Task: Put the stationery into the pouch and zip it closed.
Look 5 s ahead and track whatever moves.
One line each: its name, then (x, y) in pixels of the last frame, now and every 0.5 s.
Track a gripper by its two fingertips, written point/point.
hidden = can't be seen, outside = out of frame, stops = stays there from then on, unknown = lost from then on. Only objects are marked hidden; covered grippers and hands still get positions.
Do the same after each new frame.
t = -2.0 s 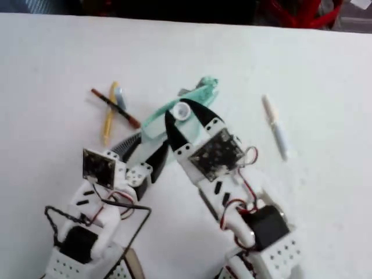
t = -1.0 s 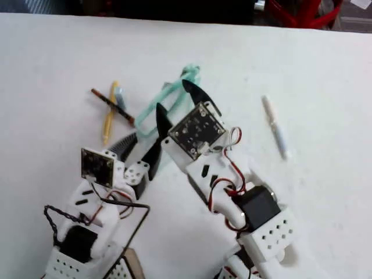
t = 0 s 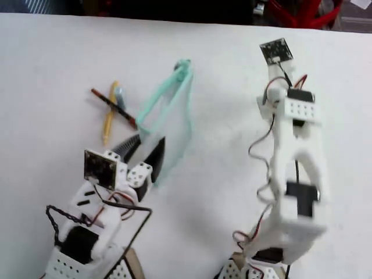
white and pale blue pen: hidden (276, 127) (278, 118) hidden (189, 8) (175, 42) (172, 59) (169, 71) hidden hidden hidden
left gripper: (140, 133)/(165, 136) (144, 135)/(169, 139) (146, 135)/(172, 139) stops
right gripper: (262, 109)/(285, 107) (264, 114)/(280, 112) (269, 106)/(281, 105) (271, 52)/(282, 49) (189, 5)/(208, 0) (169, 31)/(185, 23) (165, 50)/(180, 42) (164, 72)/(178, 63) (171, 102)/(183, 92) (198, 84)/(208, 78) (189, 91)/(203, 83)

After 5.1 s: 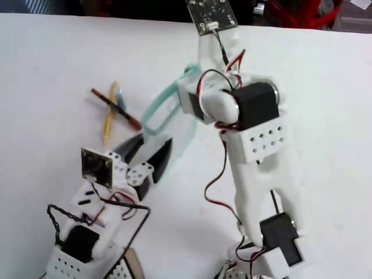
teal mesh zipper pouch: (171, 122) (171, 123) (172, 124) (177, 125) (176, 125) (176, 125) (176, 125) (176, 125) (176, 126) (176, 129) (176, 129)
small light blue eraser: (120, 99) (120, 99) (120, 99) (120, 99) (120, 99) (120, 99) (120, 99) (120, 99) (118, 96) (113, 83) hidden
left gripper: (144, 133)/(173, 137) (115, 139)/(148, 143) (86, 138)/(116, 141) (66, 109)/(76, 110) (100, 95)/(114, 95) (109, 92)/(129, 92) (111, 96)/(132, 95) (113, 96)/(130, 96) (114, 93)/(124, 92) (112, 73)/(123, 72) (126, 54)/(141, 55)
right gripper: (185, 93)/(201, 85) (185, 95)/(196, 89) (188, 96)/(194, 92) (196, 94)/(201, 91) (194, 95)/(199, 92) (194, 95)/(199, 92) (194, 95)/(199, 92) (194, 95)/(199, 92) (194, 95)/(199, 93) stops

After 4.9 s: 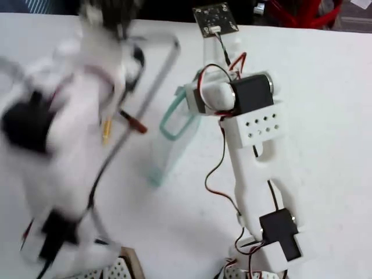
small light blue eraser: hidden (157, 98) (168, 105) (177, 111) (179, 113) (177, 112) (173, 109) hidden hidden hidden hidden
left gripper: (123, 47)/(137, 47) (135, 82)/(154, 88) (152, 107)/(171, 114) (162, 116)/(179, 123) (165, 117)/(180, 127) (165, 114)/(177, 127) (162, 108)/(171, 124) (164, 109)/(173, 125) (166, 110)/(176, 126) (164, 114)/(176, 128) (161, 110)/(186, 132)
right gripper: (194, 98)/(198, 95) (194, 98)/(198, 95) (198, 100)/(203, 97) (201, 99)/(206, 96) (201, 95)/(205, 92) stops

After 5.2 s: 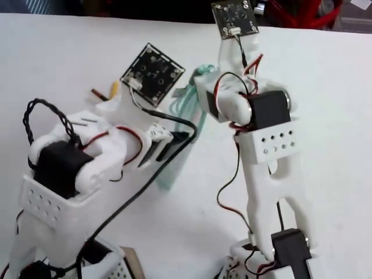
teal mesh zipper pouch: (183, 127) (184, 126) (179, 127) (179, 127) (181, 127) (181, 127) (181, 127) (181, 127) (183, 127) (188, 128) (194, 123)
red and black marker: (119, 110) (119, 110) (119, 110) (119, 110) (119, 110) (119, 110) (118, 109) (113, 102) (95, 58) (83, 57) (99, 63)
left gripper: (160, 108)/(189, 134) (74, 81)/(120, 93) (74, 103)/(99, 108) (90, 112)/(112, 102) (102, 110)/(120, 99) (106, 110)/(119, 101) (109, 106)/(115, 102) (107, 99)/(114, 95) (89, 50)/(99, 49) (76, 49)/(89, 50) (94, 60)/(106, 61)
right gripper: (200, 93)/(205, 90) (197, 96)/(202, 93) (187, 99)/(191, 96) (187, 99)/(191, 96) (191, 99)/(195, 96) (191, 99)/(195, 96) (191, 99)/(195, 96) (191, 99)/(195, 96) (193, 98)/(198, 95) (199, 99)/(203, 95) (207, 95)/(211, 91)

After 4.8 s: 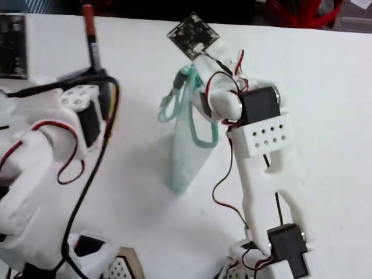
teal mesh zipper pouch: (191, 129) (199, 114) (194, 108) (195, 110) (196, 110) (197, 109) (198, 109) (199, 109) (198, 108) (197, 105) (193, 108)
red and black marker: (97, 67) (102, 57) (151, 53) (194, 62) (207, 58) (206, 54) (203, 66) (200, 85) (197, 118) (191, 112) (183, 108)
left gripper: (92, 67)/(105, 69) (96, 48)/(108, 49) (145, 46)/(156, 47) (190, 57)/(201, 60) (203, 54)/(213, 58) (201, 51)/(212, 55) (198, 63)/(209, 68) (192, 79)/(208, 87) (177, 103)/(211, 120) (174, 100)/(200, 109) (166, 102)/(188, 105)
right gripper: (201, 100)/(205, 96) (215, 87)/(219, 85) (215, 81)/(220, 79) (216, 82)/(220, 81) (217, 83)/(221, 81) (218, 82)/(222, 80) (218, 83)/(222, 81) (218, 83)/(222, 81) (217, 82)/(221, 80) (213, 79)/(218, 77) (206, 82)/(210, 79)

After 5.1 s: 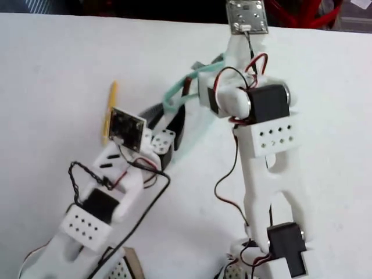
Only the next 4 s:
teal mesh zipper pouch: (192, 109) (164, 106) (169, 115) (169, 115) (170, 115) (168, 116) (170, 115) (170, 114) (171, 113)
red and black marker: (181, 108) (152, 100) (167, 110) (168, 112) hidden hidden hidden hidden hidden
left gripper: (164, 102)/(185, 104) (136, 101)/(154, 98) (146, 114)/(181, 121) (144, 115)/(184, 121) (137, 113)/(178, 117) (142, 111)/(183, 117) (143, 111)/(183, 117) stops
right gripper: (204, 83)/(209, 80) (218, 58)/(226, 53) (181, 69)/(194, 63) (175, 83)/(187, 78) (184, 77)/(191, 74) (168, 91)/(174, 87) (174, 84)/(181, 80) (178, 75)/(187, 71) (184, 80)/(191, 76)

